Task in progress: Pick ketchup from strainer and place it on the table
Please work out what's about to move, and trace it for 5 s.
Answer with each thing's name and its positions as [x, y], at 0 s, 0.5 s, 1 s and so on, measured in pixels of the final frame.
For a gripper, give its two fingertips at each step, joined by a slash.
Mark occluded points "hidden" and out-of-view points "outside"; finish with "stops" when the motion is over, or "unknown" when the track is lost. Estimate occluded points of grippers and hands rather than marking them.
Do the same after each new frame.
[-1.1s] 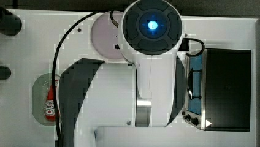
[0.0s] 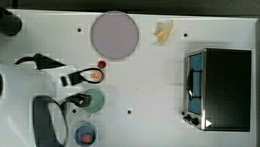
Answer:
red ketchup bottle: hidden [54, 99] [54, 99] [54, 99] [54, 99] [53, 99] [52, 98] [52, 85] [106, 72] hidden [152, 81]
gripper: [84, 97]/[60, 86] [51, 103]/[29, 100] [42, 98]/[20, 98] [60, 104]/[42, 103] [61, 105]/[45, 103] [58, 105]/[45, 103] [54, 108]/[41, 104] [53, 92]/[37, 89] [119, 76]/[104, 70] [161, 91]/[149, 83] [147, 87]/[136, 82]

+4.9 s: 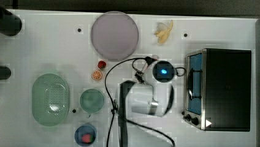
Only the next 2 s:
red ketchup bottle: [152, 81] hidden hidden hidden [139, 89]
gripper: [152, 86]/[141, 80] [142, 92]/[129, 87] [146, 91]/[130, 83] [155, 72]/[133, 59] [158, 67]/[134, 49]

